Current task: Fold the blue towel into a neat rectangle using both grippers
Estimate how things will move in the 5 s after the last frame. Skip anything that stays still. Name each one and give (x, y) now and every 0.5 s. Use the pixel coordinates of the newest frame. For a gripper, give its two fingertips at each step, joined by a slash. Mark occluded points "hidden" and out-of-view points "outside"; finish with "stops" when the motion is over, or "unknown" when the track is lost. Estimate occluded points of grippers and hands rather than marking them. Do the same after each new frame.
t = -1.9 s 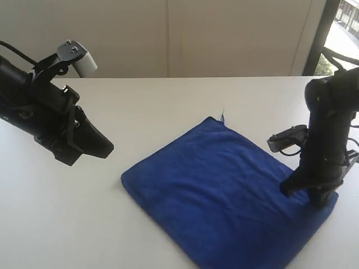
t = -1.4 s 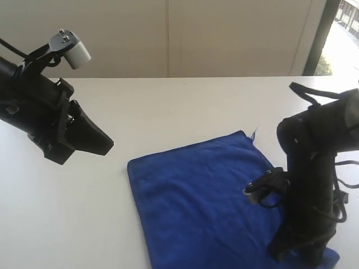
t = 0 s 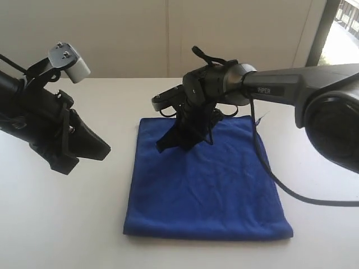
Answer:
blue towel: (205, 180) (204, 178) (204, 178) (204, 178) (204, 178) (204, 178) (204, 178) (203, 180) (203, 181) (203, 176) (202, 167)
robot's left gripper: (99, 147)/(100, 149) (100, 144)/(101, 146) (102, 179)/(102, 181) (111, 200)/(104, 220) (132, 194)/(122, 221) (134, 196)/(127, 223) (133, 210)/(126, 237) (120, 242)/(118, 245) (119, 218)/(118, 222) (136, 170)/(136, 173) (140, 133)/(141, 136)
robot's right gripper: (186, 151)/(187, 151) (192, 115)/(192, 114) (261, 154)/(261, 154) (277, 233)/(276, 206) (281, 248)/(276, 216) (275, 240)/(271, 210) (276, 253)/(271, 224) (280, 248)/(279, 245) (279, 230)/(279, 227) (266, 176)/(267, 173) (260, 143)/(261, 142)

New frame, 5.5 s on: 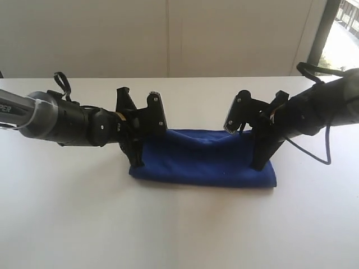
blue towel: (202, 159) (198, 154) (197, 153) (196, 152) stops
robot's left gripper: (151, 124)/(152, 127) (146, 127)/(147, 130) (142, 129)/(143, 132) (137, 107)/(145, 134) (136, 98)/(145, 125) (130, 82)/(143, 108) (143, 86)/(145, 88) (28, 42)/(30, 43) outside outside outside
robot's right gripper: (253, 138)/(254, 137) (250, 133)/(250, 132) (249, 136)/(250, 135) (244, 145)/(255, 120) (248, 130)/(261, 106) (252, 126)/(268, 103) (277, 84)/(278, 83) (313, 73)/(313, 73) outside outside outside

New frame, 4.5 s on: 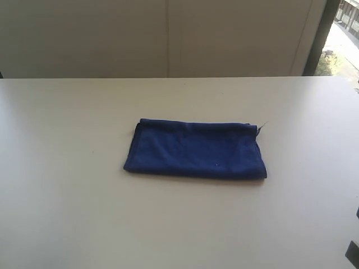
blue towel: (196, 150) (196, 150) (196, 150) (196, 150) (196, 150) (196, 150) (189, 153) (185, 154) (182, 154) stops
robot's left gripper: outside outside outside (73, 139)/(74, 140) (135, 132)/(136, 133) (142, 140)/(143, 141) (133, 156)/(134, 157) (129, 138)/(131, 139) (137, 124)/(138, 125) (137, 128)/(138, 129) (137, 128)/(138, 129)
robot's right gripper: outside outside outside (317, 167)/(317, 167) (268, 135)/(268, 135) (250, 126)/(250, 126) (253, 119)/(253, 119) (244, 115)/(244, 115) (229, 119)/(229, 119) (232, 119)/(232, 119) (233, 126)/(233, 126)

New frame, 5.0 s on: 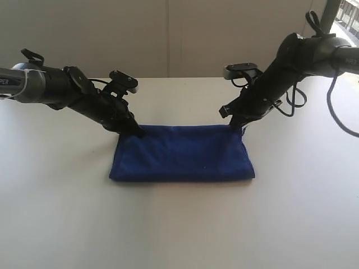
robot's left gripper: (137, 128)/(138, 129) (137, 128)/(138, 129) (137, 129)/(138, 130) (137, 130)/(138, 130) (137, 111)/(138, 112) (74, 42)/(76, 43) outside outside (15, 266)/(17, 266) outside outside
robot's right gripper: (233, 126)/(233, 126) (236, 128)/(236, 128) (231, 121)/(231, 121) (229, 132)/(229, 132) (231, 105)/(231, 105) (275, 43)/(275, 43) (345, 137)/(345, 137) (353, 222)/(353, 222) (348, 231)/(348, 231) (348, 231)/(348, 231) outside

